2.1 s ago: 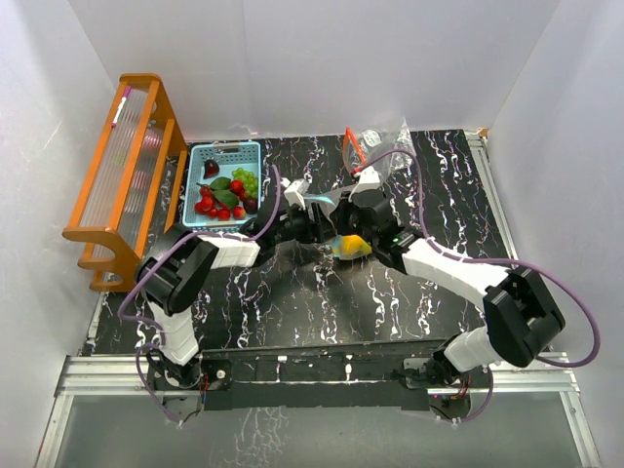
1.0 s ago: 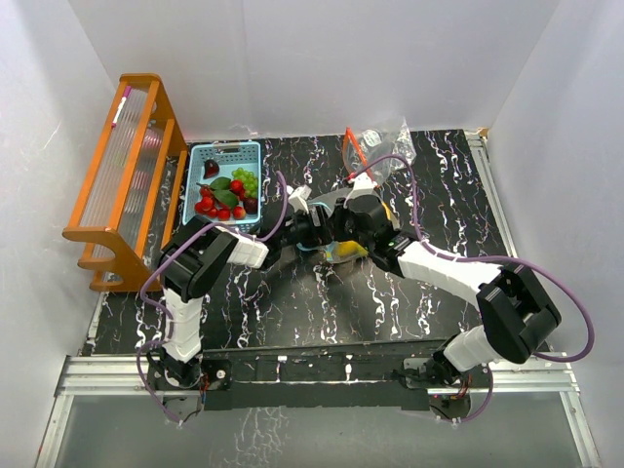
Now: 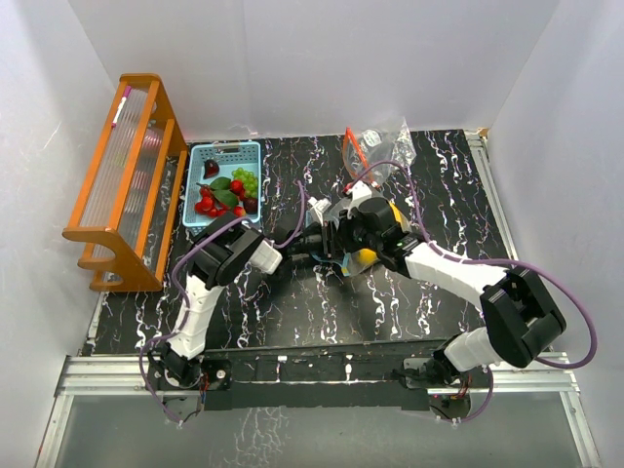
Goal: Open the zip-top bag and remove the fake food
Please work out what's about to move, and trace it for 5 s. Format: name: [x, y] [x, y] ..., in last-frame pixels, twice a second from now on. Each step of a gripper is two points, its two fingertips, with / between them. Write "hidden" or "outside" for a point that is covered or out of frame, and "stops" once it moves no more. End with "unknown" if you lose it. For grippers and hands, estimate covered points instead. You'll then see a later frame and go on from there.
yellow fake mango: [363, 251] [358, 250] [358, 247] [363, 246] [364, 243] [364, 243] [356, 242] [342, 238] [337, 233] [287, 205] [235, 172]
yellow fake starfruit: hidden hidden hidden hidden [362, 217] [361, 217] [355, 217] [346, 218] [351, 221] [353, 228] [351, 229]
yellow fake banana bunch: [383, 230] [376, 237] [375, 236] [380, 234] [383, 232] [383, 231] [373, 233] [357, 234] [362, 233] [372, 227] [371, 228]
robot's left gripper: [357, 254]/[360, 254] [348, 243]/[361, 243] [341, 243]/[356, 244] [346, 245]/[362, 246] [344, 248]/[358, 250] [344, 249]/[358, 251] [345, 249]/[359, 250] [348, 251]/[356, 251] [343, 242]/[352, 243] [291, 215]/[304, 212] [232, 166]/[250, 161]
robot's right gripper: [334, 237]/[334, 236] [334, 225]/[335, 224] [335, 218]/[359, 213] [345, 221]/[365, 221] [373, 196]/[394, 195] [391, 203]/[414, 210] [380, 221]/[390, 224] [362, 230]/[367, 231] [387, 218]/[388, 219] [397, 218]/[397, 218] [392, 221]/[393, 221]

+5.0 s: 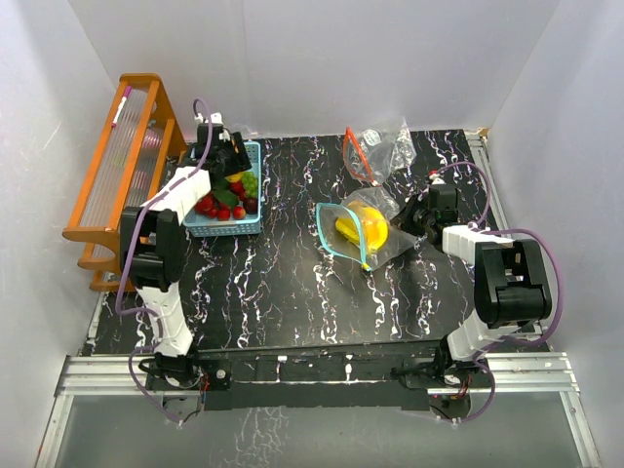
clear zip-top bag with blue zipper: [365, 228] [362, 231] [357, 235] [353, 236] [346, 238] [339, 241] [337, 242] [345, 232] [348, 236] stops
yellow fake starfruit: [351, 229] [349, 230] [344, 228] [339, 229] [334, 229] [330, 228] [327, 228] [305, 223] [266, 199] [239, 186] hidden
yellow fake banana bunch: [371, 228] [369, 230] [363, 236] [357, 237] [347, 239] [339, 242] [336, 240] [347, 231] stops
robot's left gripper: [231, 168]/[249, 162] [234, 181]/[255, 175] [300, 238]/[312, 237] [318, 252]/[327, 249] [325, 246]/[336, 241] [319, 243]/[337, 232] [323, 239]/[334, 233] [305, 230]/[317, 225] [269, 217]/[281, 211] [237, 195]/[249, 186] [257, 217]/[268, 211]
robot's right gripper: [392, 221]/[392, 221] [391, 220]/[392, 220] [378, 224]/[378, 224] [376, 224]/[376, 224] [364, 236]/[365, 237] [354, 248]/[354, 248] [351, 249]/[351, 249] [373, 221]/[373, 222] [384, 221]/[384, 221] [381, 223]/[381, 224] [379, 224]/[380, 224]

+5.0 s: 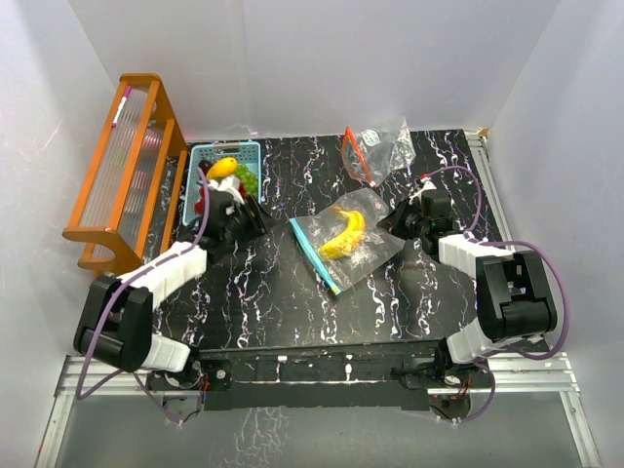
clear zip-top bag with blue zipper: [348, 238] [347, 237] [348, 236] [352, 232] [354, 232] [360, 234] [365, 230] [368, 225] [365, 227] stops
yellow fake banana bunch: [346, 233] [346, 233] [346, 233] [348, 233] [353, 234] [353, 237] [324, 228] [283, 207] [251, 174] [236, 175] [235, 181]
robot's left gripper: [267, 227]/[277, 222] [300, 258]/[305, 257] [314, 255]/[317, 254] [316, 243]/[326, 239] [340, 249]/[354, 246] [352, 250]/[355, 250] [321, 239]/[324, 239] [283, 219]/[286, 218] [247, 178]/[251, 177] [236, 198]/[248, 192] [223, 174]/[247, 163]
robot's right gripper: [379, 224]/[380, 224] [377, 222]/[378, 223] [376, 222]/[377, 222] [376, 220]/[377, 220] [376, 220]/[377, 220] [379, 220]/[379, 221] [400, 207]/[400, 208] [411, 206]/[411, 207] [405, 208]/[405, 209] [404, 209]/[405, 209] [412, 201]/[412, 201]

